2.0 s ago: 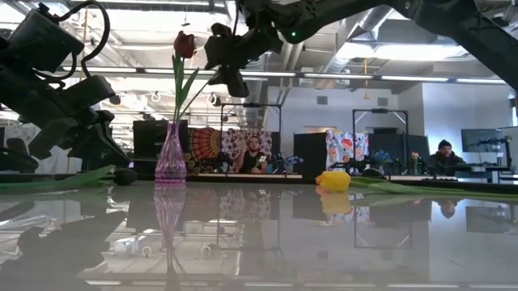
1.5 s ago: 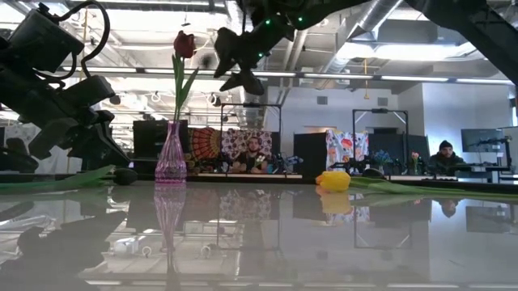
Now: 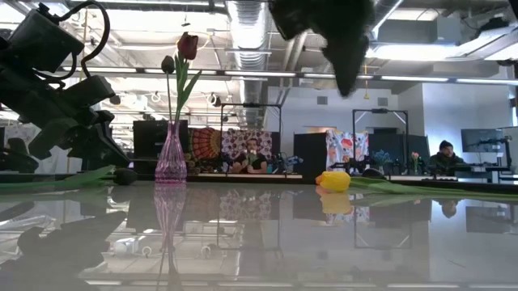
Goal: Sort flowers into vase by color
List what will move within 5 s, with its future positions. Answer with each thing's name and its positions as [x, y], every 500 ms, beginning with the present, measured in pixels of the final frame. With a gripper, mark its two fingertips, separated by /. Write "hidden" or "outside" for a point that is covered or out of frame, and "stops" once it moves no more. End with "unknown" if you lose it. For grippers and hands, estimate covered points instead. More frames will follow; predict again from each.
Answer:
dark tulip with green leaves: [76, 179] [76, 179] [76, 179] [76, 179] [76, 179] [76, 179] [76, 179] [77, 179] [82, 143] [115, 80] [164, 15]
robot's left gripper: [128, 163]/[128, 164] [128, 163]/[128, 164] [128, 163]/[128, 164] [118, 146]/[118, 145] [90, 113]/[91, 113] [61, 151]/[68, 147] [45, 178]/[55, 178] [50, 193]/[57, 194] [116, 147]/[116, 147] [172, 56]/[172, 56] outside
robot's right gripper: [341, 87]/[345, 97] [356, 154]/[352, 156] [242, 112]/[244, 118] [218, 100]/[221, 106] [170, 46]/[177, 60] [181, 70]/[187, 81] [190, 83]/[195, 92] [197, 92]/[201, 101] [198, 94]/[202, 102] [200, 98]/[204, 105] [220, 124]/[221, 125]

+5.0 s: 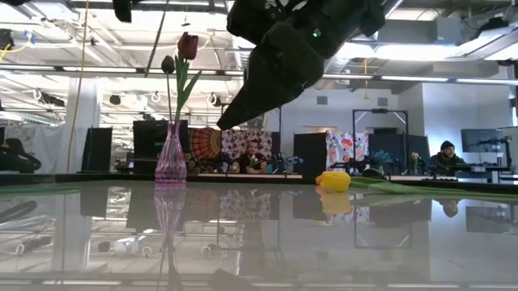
dark tulip with green leaves: [164, 15] [163, 10] [166, 11] [160, 16] [168, 35] [176, 52] [181, 65] [182, 78] [183, 96] [182, 100] [182, 100]
robot's left gripper: outside outside [171, 8]/[171, 8] [164, 14]/[164, 14] [172, 34]/[172, 34] [180, 49]/[180, 49] [186, 62]/[186, 62] [186, 68]/[186, 68] [179, 77]/[184, 75] [171, 68]/[176, 65] [165, 86]/[168, 81]
robot's right gripper: [220, 124]/[221, 125] [238, 111]/[239, 111] [284, 62]/[287, 70] [287, 70]/[290, 77] [287, 71]/[290, 79] [288, 74]/[291, 82] [289, 78]/[292, 85] [292, 83]/[294, 90] [294, 88]/[296, 94] [295, 92]/[297, 98] [304, 94]/[305, 100]

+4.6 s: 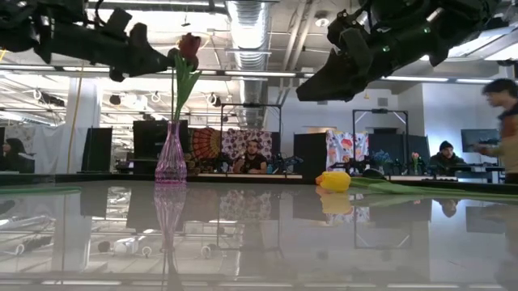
yellow tulip: [398, 187] [398, 187] [398, 187] [398, 187] [394, 185] [376, 179] hidden hidden hidden hidden hidden
robot's left gripper: [168, 67]/[173, 63] [164, 91]/[167, 85] [171, 91]/[166, 85] [186, 110]/[182, 104] [203, 96]/[199, 89] [202, 98]/[199, 91] [200, 102]/[196, 96] [198, 101]/[195, 92] [200, 93]/[200, 82] stops
robot's right gripper: [295, 92]/[297, 98] [314, 99]/[315, 105] [397, 136]/[396, 140] [418, 170]/[416, 169] [435, 205]/[433, 202] [382, 167]/[382, 167] outside outside outside outside outside

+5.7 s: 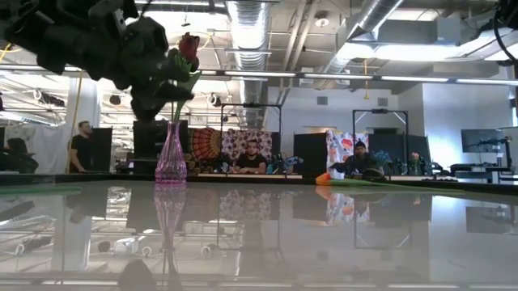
yellow tulip: [28, 191] [28, 191] [28, 191] [30, 191] [35, 174] [42, 127] [186, 70] [229, 69] [239, 90] [234, 120] [233, 121]
robot's left gripper: [192, 97]/[189, 81] [93, 132]/[95, 123] outside outside outside [134, 105]/[134, 105] [241, 39]/[241, 39] [280, 43]/[280, 43] [284, 59]/[284, 59] [278, 84]/[278, 84] [277, 85]/[277, 85]
robot's right gripper: outside outside outside outside outside outside outside [332, 30]/[322, 19] [302, 81]/[290, 69] [289, 79]/[278, 67] [280, 77]/[270, 67]

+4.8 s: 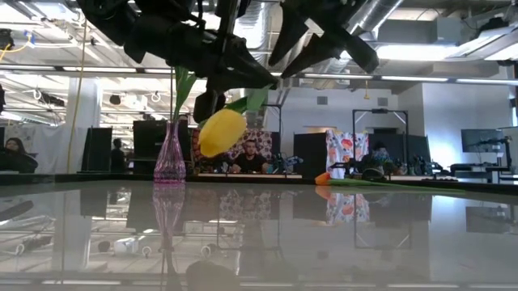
yellow tulip: [234, 120] [231, 121] [229, 122] [224, 121] [213, 120] [211, 53] hidden hidden hidden hidden hidden
robot's left gripper: [277, 85]/[277, 85] [278, 83]/[278, 83] [278, 82]/[278, 82] [277, 82]/[277, 82] [278, 78]/[278, 78] [279, 69]/[280, 57] [268, 61]/[269, 45] [262, 64]/[260, 47] [263, 69]/[263, 53] [263, 73]/[266, 58] [263, 73]/[266, 58]
robot's right gripper: [281, 78]/[270, 65] [276, 74]/[273, 71] [280, 78]/[272, 69] [283, 81]/[269, 66] [282, 82]/[274, 73] [283, 79]/[282, 78] outside outside outside outside outside

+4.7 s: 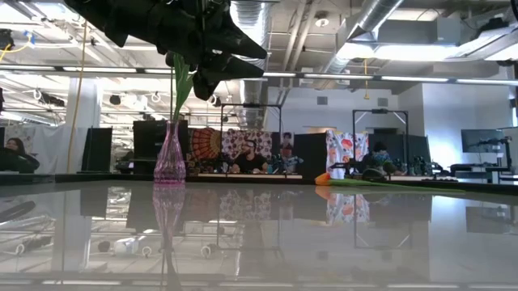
robot's left gripper: [263, 73]/[266, 58] [263, 74]/[265, 59] [263, 75]/[265, 61] outside outside outside outside outside outside outside outside

